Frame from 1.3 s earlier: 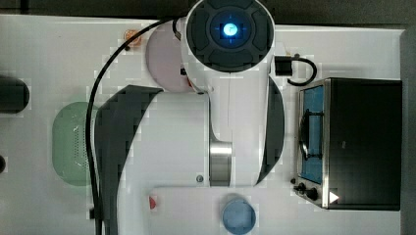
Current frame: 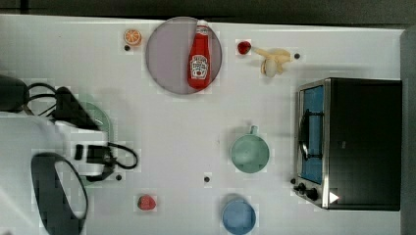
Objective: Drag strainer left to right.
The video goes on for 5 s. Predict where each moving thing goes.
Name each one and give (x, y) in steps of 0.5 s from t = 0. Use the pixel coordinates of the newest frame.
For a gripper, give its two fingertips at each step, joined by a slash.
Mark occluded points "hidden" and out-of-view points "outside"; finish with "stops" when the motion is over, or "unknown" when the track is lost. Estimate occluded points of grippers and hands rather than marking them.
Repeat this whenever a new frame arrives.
green oval strainer: (83, 143) (83, 143) (83, 143) (84, 144) (86, 144) (92, 144) (114, 140) (143, 137) (172, 136) (191, 135) (197, 134)
gripper: (106, 160)/(81, 128) (81, 169)/(70, 137) (75, 160)/(71, 129) (106, 164)/(106, 138) (106, 158)/(107, 132) (112, 158)/(112, 132) (128, 152)/(130, 126) (161, 145)/(164, 119) (190, 147)/(191, 122) (208, 147)/(209, 122) (217, 150)/(216, 125)

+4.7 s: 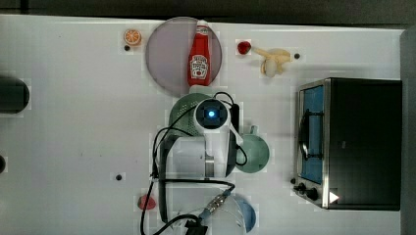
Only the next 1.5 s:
gripper: (215, 147)/(216, 121) (212, 144)/(206, 118) (204, 109)/(184, 79) (243, 91)/(209, 62)

